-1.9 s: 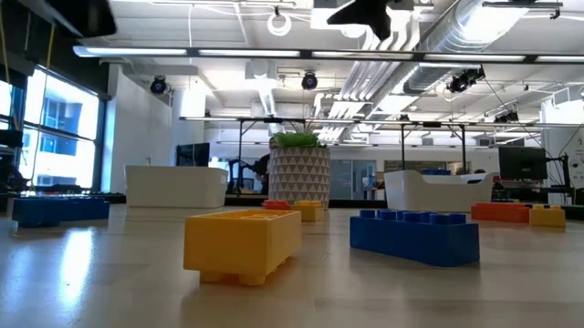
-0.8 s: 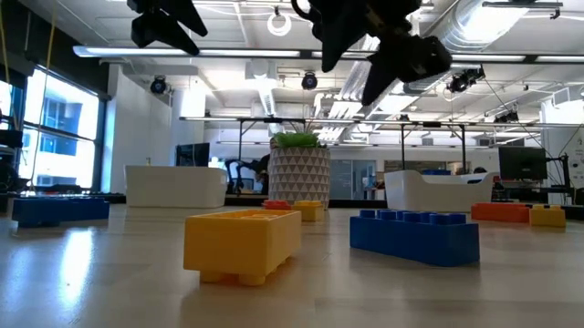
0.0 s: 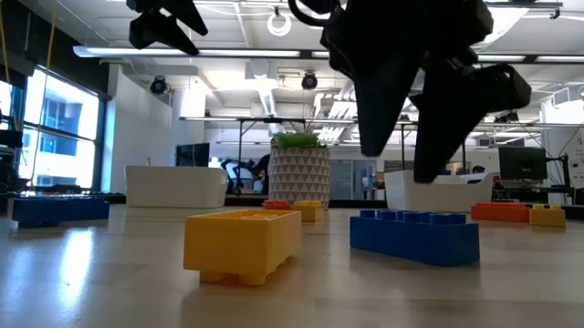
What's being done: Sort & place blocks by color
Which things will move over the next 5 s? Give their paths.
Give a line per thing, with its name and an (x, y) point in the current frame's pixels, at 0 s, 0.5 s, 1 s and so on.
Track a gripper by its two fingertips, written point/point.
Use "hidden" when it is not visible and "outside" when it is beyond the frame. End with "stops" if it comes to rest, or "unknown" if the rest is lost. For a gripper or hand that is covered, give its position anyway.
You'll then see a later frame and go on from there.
long blue brick: (414, 238) (411, 239) (396, 233) (357, 204) (319, 175) (316, 128) (343, 116) (399, 120) (422, 144) hidden hidden
robot's left gripper: (198, 54)/(206, 36) (196, 55)/(205, 37) (189, 72)/(198, 56) (189, 72)/(198, 56) (190, 72)/(197, 57) (193, 71)/(198, 62) (193, 71)/(199, 63) (194, 76)/(204, 69) stops
robot's right gripper: (374, 158)/(420, 181) (395, 230)/(438, 239) (407, 241)/(445, 246) (407, 241)/(427, 243) (325, 186)/(341, 190) (319, 129)/(330, 129) (356, 122)/(363, 117) (414, 125)/(420, 120) (425, 153)/(436, 150) (424, 167)/(441, 165) (406, 163)/(425, 166)

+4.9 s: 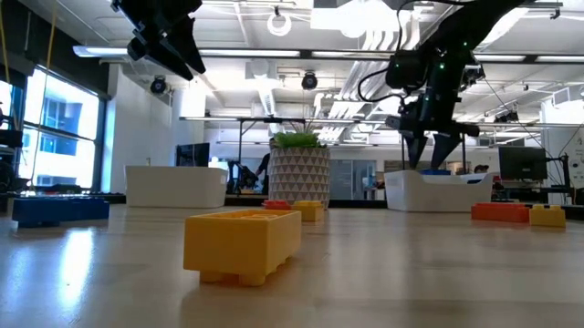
yellow brick: (308, 211) (308, 211) (308, 211) (308, 211) (308, 211) (308, 211) (308, 211) (307, 211) (307, 211) (306, 211) (297, 177)
robot's left gripper: (193, 79)/(203, 73) (193, 79)/(203, 73) (193, 79)/(203, 74) (195, 79)/(203, 73) (191, 82)/(204, 71) (181, 87)/(194, 73) stops
robot's right gripper: (412, 169)/(431, 170) (365, 116)/(380, 127) (333, 71)/(343, 88) (317, 26)/(324, 45) (319, 35)/(319, 44) (321, 102)/(302, 98) (322, 178)/(296, 166) (320, 205)/(294, 194) (324, 222)/(299, 212) (322, 222)/(311, 218) (331, 196)/(326, 193)

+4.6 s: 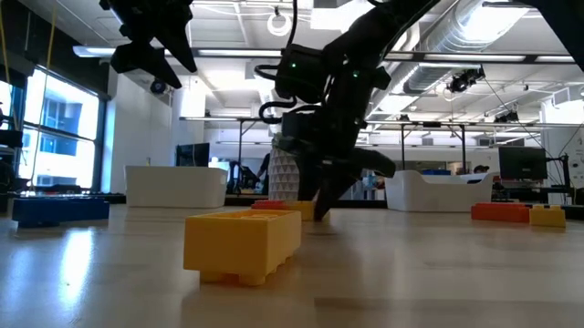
yellow brick: (306, 211) (294, 169) (283, 126) (272, 84) (279, 92) (282, 96) (277, 92) (259, 100) (219, 126) (195, 148) (180, 168)
robot's left gripper: (181, 87)/(194, 73) (182, 90)/(194, 78) (182, 103)/(194, 92) (214, 112)/(225, 97) (247, 106)/(258, 88) (268, 98)/(277, 79) (274, 99)/(281, 83) (276, 96)/(279, 90) (234, 118)/(238, 115) (181, 144)/(186, 144) (177, 146)/(184, 146)
robot's right gripper: (323, 222)/(313, 218) (330, 188)/(326, 185) (290, 130)/(293, 130) (273, 89)/(278, 88) (284, 101)/(286, 99) (275, 93)/(278, 92) (276, 94)/(279, 92) (274, 94)/(280, 92) (277, 98)/(284, 95) (274, 96)/(282, 95) (278, 102)/(290, 110)

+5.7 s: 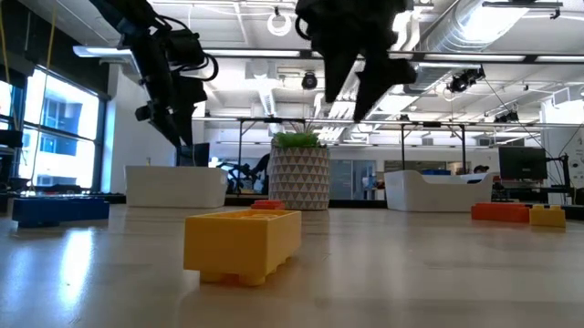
long blue brick: hidden hidden hidden hidden hidden hidden hidden hidden hidden (547, 129) (512, 133)
robot's left gripper: (180, 146)/(190, 145) (183, 146)/(192, 144) (187, 145)/(195, 143) (189, 144)/(197, 142) stops
robot's right gripper: (332, 103)/(356, 119) (422, 106)/(462, 108) (498, 91)/(554, 87) outside outside outside outside outside outside (555, 149)/outside (446, 125)/(461, 127)

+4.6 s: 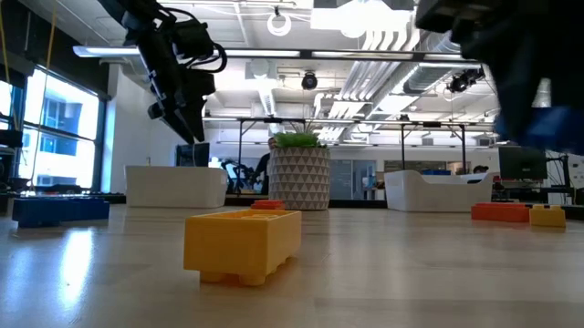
long blue brick: (547, 129) (500, 135) (453, 140) (415, 144) hidden hidden hidden hidden hidden hidden hidden
robot's right gripper: (510, 137)/(538, 141) (432, 127)/(444, 128) (404, 140)/(412, 140) (408, 152)/(415, 150) (412, 176)/(421, 174) (412, 176)/(424, 172) (406, 174)/(418, 172) (397, 140)/(411, 143) (434, 134)/(447, 135) (443, 126)/(457, 128) (456, 121)/(474, 123)

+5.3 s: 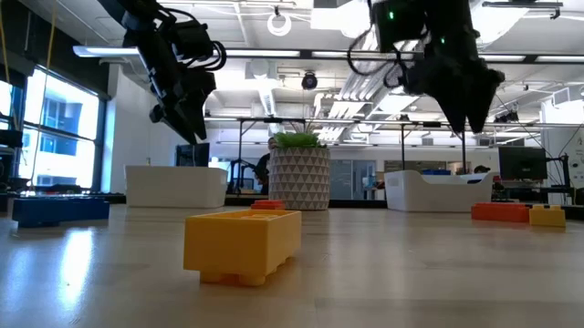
long red brick: (500, 212) (500, 212) (499, 212) (467, 196) (405, 146) (339, 79) (317, 95) (296, 111) (290, 121) stops
robot's left gripper: (195, 143)/(203, 138) (197, 142)/(206, 137) (199, 142)/(208, 136) (199, 142)/(212, 134) (215, 131)/(230, 117) (259, 97)/(270, 76) (270, 87)/(281, 66) (270, 99)/(282, 81) (276, 127)/(290, 110) (289, 123)/(296, 113) (286, 123)/(290, 117)
robot's right gripper: (462, 136)/(479, 135) (500, 190)/(515, 185) (511, 223)/(527, 218) (498, 217)/(506, 216) (382, 139)/(388, 142) (337, 89)/(343, 92) (321, 96)/(326, 98) (296, 124)/(302, 125) (292, 132)/(298, 134) (294, 134)/(300, 135) (291, 133)/(303, 136)

